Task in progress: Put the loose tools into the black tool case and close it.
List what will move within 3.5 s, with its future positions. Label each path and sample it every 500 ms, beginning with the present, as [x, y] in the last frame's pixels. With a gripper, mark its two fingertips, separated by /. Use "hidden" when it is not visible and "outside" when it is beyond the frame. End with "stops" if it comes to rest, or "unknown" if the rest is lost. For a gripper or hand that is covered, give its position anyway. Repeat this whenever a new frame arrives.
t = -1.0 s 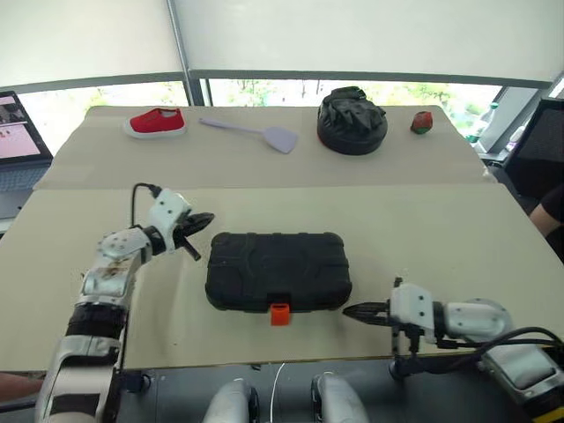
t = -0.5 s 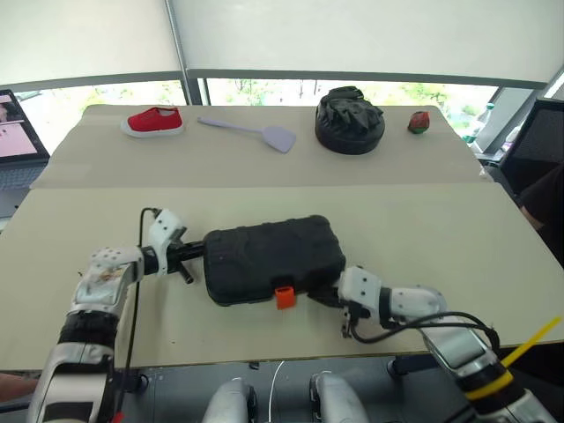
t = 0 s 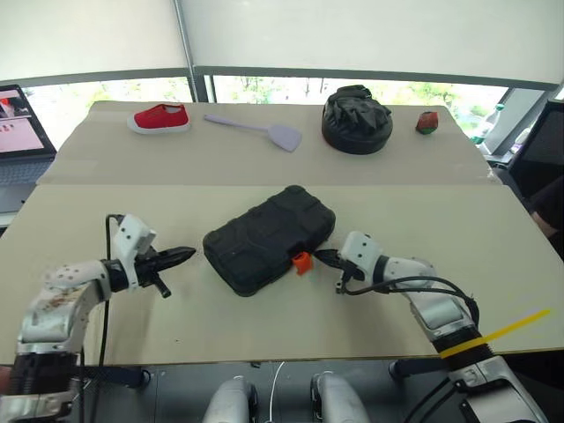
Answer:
left gripper: [195, 249]/[196, 251] [292, 236]/[293, 240] [294, 234]/[295, 238] [289, 230]/[290, 234] [283, 226]/[284, 230] [281, 227]/[282, 231] [280, 227]/[281, 231] [233, 220]/[248, 237]
right gripper: [314, 253]/[313, 255] [327, 274]/[326, 276] [311, 274]/[310, 277] [304, 266]/[303, 269] [297, 259]/[296, 261] [293, 259]/[293, 262] [289, 264]/[288, 267] [319, 252]/[310, 268]

